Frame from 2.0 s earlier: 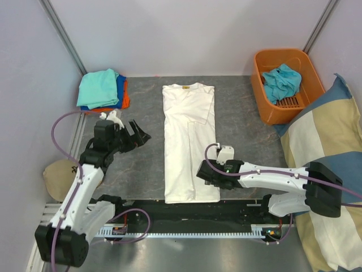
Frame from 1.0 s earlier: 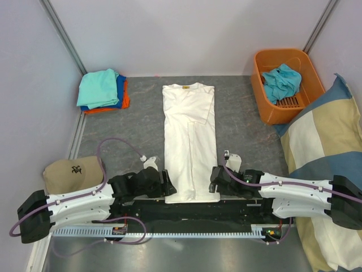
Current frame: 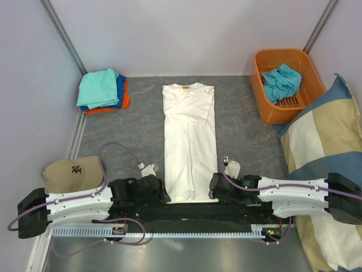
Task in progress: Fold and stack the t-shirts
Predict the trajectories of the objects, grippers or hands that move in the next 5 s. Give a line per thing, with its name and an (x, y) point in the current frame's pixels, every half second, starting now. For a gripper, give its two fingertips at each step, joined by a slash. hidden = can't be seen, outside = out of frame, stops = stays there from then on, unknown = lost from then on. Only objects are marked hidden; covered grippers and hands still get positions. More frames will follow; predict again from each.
white t-shirt with blue flower print: (191, 143) (191, 142) (190, 135) (190, 125) (190, 123) stops
robot's left gripper: (161, 201)/(170, 199) (169, 200)/(169, 200) (181, 169)/(181, 169) (172, 144)/(172, 144) (177, 130)/(177, 130) (173, 128)/(173, 128) (153, 120)/(169, 114) (159, 155)/(175, 152) (163, 154)/(178, 150) (166, 154)/(181, 150) (166, 156)/(179, 152)
robot's right gripper: (209, 195)/(221, 196) (216, 196)/(216, 196) (204, 176)/(204, 176) (213, 141)/(213, 141) (211, 128)/(211, 128) (209, 120)/(210, 120) (219, 110)/(236, 116) (217, 146)/(234, 148) (215, 148)/(230, 150) (216, 149)/(221, 150) (214, 153)/(214, 153)

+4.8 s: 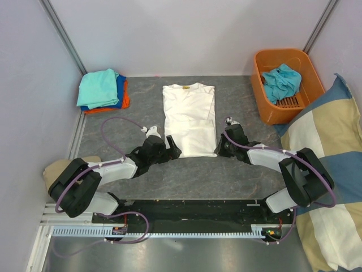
white t-shirt with blue flower print: (189, 121) (190, 121) (191, 123) (192, 125) (192, 133) (190, 147) (188, 144) (187, 140) (187, 138) stops
robot's left gripper: (166, 156)/(181, 152) (165, 158)/(177, 154) (167, 160)/(169, 159) (167, 160)/(167, 160) (166, 160)/(166, 160) (165, 184)/(165, 184) (173, 145)/(173, 145) (165, 124)/(165, 124) (161, 129)/(161, 129) (158, 128)/(158, 128) (134, 124)/(149, 116)
robot's right gripper: (215, 152)/(215, 152) (215, 153)/(215, 153) (215, 153)/(215, 153) (215, 156)/(215, 156) (216, 159)/(216, 159) (218, 178)/(218, 178) (210, 146)/(210, 146) (209, 124)/(209, 124) (210, 122)/(210, 122) (206, 116)/(206, 116) (220, 104)/(232, 109)

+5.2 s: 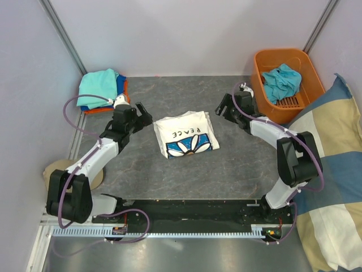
white t-shirt with blue flower print: (186, 135) (186, 135) (186, 135) (186, 135) (185, 135) (181, 137) (184, 145) (186, 147) (185, 149) (184, 152) (184, 152)
robot's left gripper: (136, 124)/(151, 117) (148, 143)/(163, 138) (152, 138)/(167, 133) (161, 96)/(176, 93) (166, 113)/(179, 111) (163, 129)/(175, 124) (166, 167)/(181, 164) (157, 167)/(173, 162) (162, 162)/(176, 157) (152, 168)/(166, 162) (149, 155)/(163, 149)
robot's right gripper: (216, 110)/(228, 116) (214, 133)/(227, 137) (214, 141)/(227, 144) (202, 154)/(215, 156) (197, 152)/(210, 155) (196, 143)/(209, 146) (206, 123)/(219, 126) (206, 132)/(219, 134) (204, 140)/(217, 142) (206, 153)/(220, 154) (200, 130)/(214, 131)

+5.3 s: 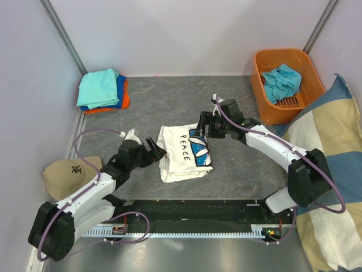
white t-shirt with blue flower print: (184, 152) (184, 152) (184, 152) (184, 152) (184, 152) (185, 152) (186, 152) (188, 152) (185, 139) (166, 115) (142, 102)
robot's left gripper: (152, 157)/(165, 151) (155, 156)/(167, 151) (155, 157)/(167, 151) (158, 154)/(170, 149) (159, 155)/(171, 150) (165, 154)/(176, 150) (177, 155)/(185, 152) (182, 154)/(183, 153) (183, 149)/(184, 149) (164, 105)/(165, 105) (135, 98)/(136, 98)
robot's right gripper: (193, 135)/(206, 135) (189, 149)/(201, 149) (188, 152)/(200, 152) (188, 152)/(200, 152) (188, 152)/(200, 152) (188, 152)/(200, 152) (189, 152)/(201, 152) (189, 152)/(201, 152) (195, 142)/(210, 142) (199, 150)/(214, 149) (195, 154)/(209, 153)

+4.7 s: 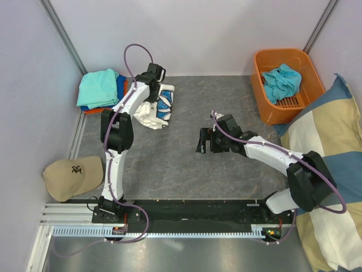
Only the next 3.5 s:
white t-shirt with blue flower print: (154, 107) (133, 99) (113, 81) (107, 86) (102, 91) stops
robot's left gripper: (149, 102)/(149, 102) (127, 93)/(127, 93) (111, 76)/(111, 76) (98, 85)/(98, 85) (85, 85)/(102, 86) (88, 74)/(107, 74) (146, 105)/(164, 103) (152, 148)/(169, 148)
robot's right gripper: (196, 151)/(212, 150) (193, 155)/(207, 155) (191, 155)/(206, 155) (189, 153)/(203, 154) (189, 153)/(203, 154) (188, 153)/(202, 154) (201, 142)/(217, 141) (231, 139)/(251, 141)

